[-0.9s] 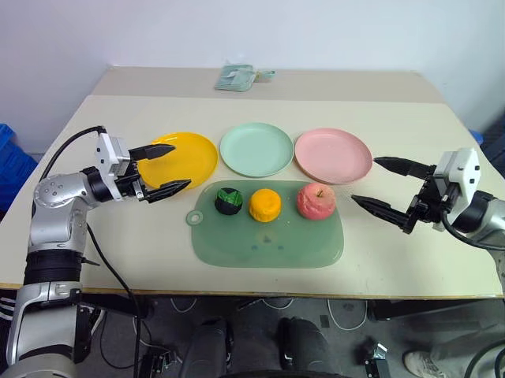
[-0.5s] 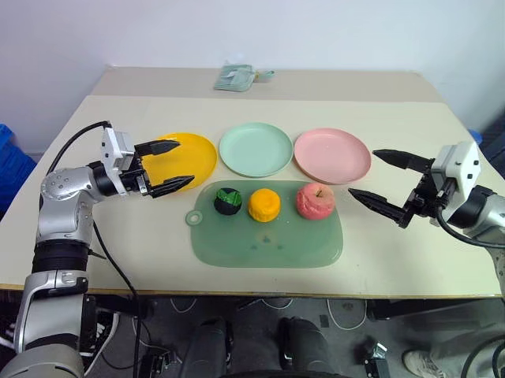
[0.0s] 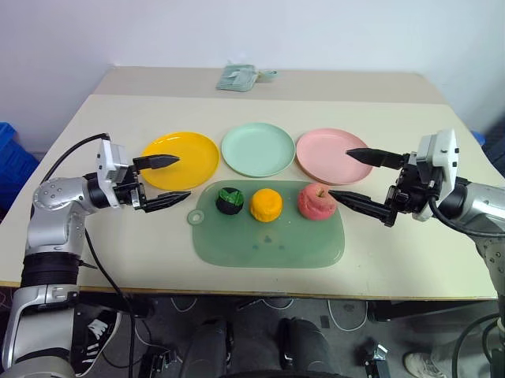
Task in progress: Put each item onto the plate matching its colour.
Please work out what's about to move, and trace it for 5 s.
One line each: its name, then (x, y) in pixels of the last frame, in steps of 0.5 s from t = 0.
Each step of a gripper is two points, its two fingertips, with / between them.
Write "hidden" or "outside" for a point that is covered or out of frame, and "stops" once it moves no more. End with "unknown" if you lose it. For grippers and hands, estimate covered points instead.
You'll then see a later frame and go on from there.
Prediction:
green and black sushi roll: (229, 201) (229, 201) (230, 200) (241, 159) (256, 142) (255, 158) (256, 159) (260, 159) stops
yellow round cake: (265, 205) (265, 205) (265, 205) (267, 204) (269, 203) (269, 203) (270, 203) (274, 202) (264, 184) (212, 156) (178, 149)
pink apple: (316, 201) (316, 201) (316, 201) (318, 200) (320, 200) (320, 200) (321, 200) (325, 201) stops
left gripper: (180, 158)/(192, 192) (211, 173)/(221, 206) (231, 185)/(238, 209) (244, 148)/(254, 164) (257, 132)/(270, 142) (256, 142)/(274, 150) (259, 148)/(266, 181) (273, 178)/(278, 211) (265, 168)/(273, 198) (210, 146)/(226, 162) (171, 139)/(193, 146)
right gripper: (346, 152)/(327, 191) (335, 171)/(321, 212) (331, 179)/(318, 220) (340, 158)/(321, 195) (366, 133)/(336, 160) (363, 137)/(335, 167) (349, 149)/(326, 185) (346, 163)/(326, 200) (347, 162)/(326, 199) (346, 149)/(323, 183) (342, 141)/(320, 175)

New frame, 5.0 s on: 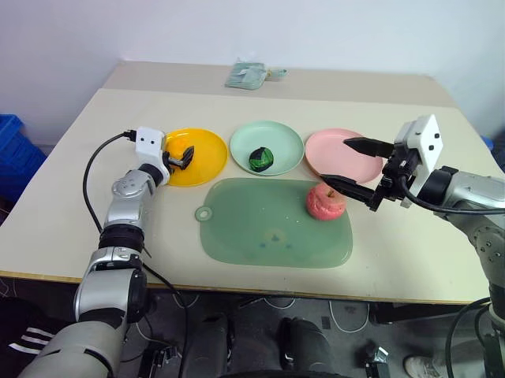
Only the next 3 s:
green and black sushi roll: (261, 159) (255, 159) (255, 159) (255, 159) (254, 159) stops
yellow round cake: (178, 149) (173, 152) (173, 152) (173, 152) (172, 152) stops
pink apple: (326, 202) (320, 199) (320, 199) (320, 199) (321, 185) (327, 156) (335, 138)
left gripper: (171, 139)/(193, 146) (210, 154)/(223, 184) (218, 169)/(226, 203) (218, 166)/(228, 199) (217, 158)/(231, 188) (212, 148)/(229, 177) (207, 144)/(226, 172)
right gripper: (342, 141)/(320, 175) (344, 161)/(321, 188) (331, 178)/(309, 202) (327, 181)/(309, 201) (327, 166)/(308, 184) (336, 129)/(312, 147) (341, 99)/(314, 124)

